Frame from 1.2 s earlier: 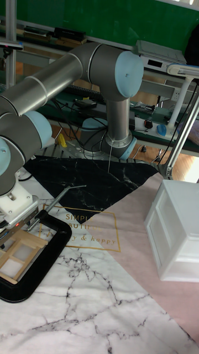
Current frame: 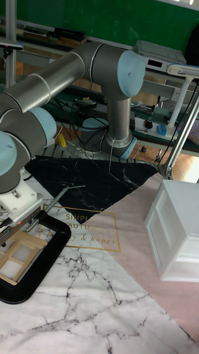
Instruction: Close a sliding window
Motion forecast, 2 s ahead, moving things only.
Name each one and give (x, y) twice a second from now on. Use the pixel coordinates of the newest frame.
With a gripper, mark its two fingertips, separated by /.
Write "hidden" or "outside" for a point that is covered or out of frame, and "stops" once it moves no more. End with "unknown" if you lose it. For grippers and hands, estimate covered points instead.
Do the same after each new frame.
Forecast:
robot gripper: (30, 224)/(4, 247) (33, 228)/(3, 250) (33, 234)/(1, 253) (26, 244)/(0, 257) (23, 250)/(0, 260)

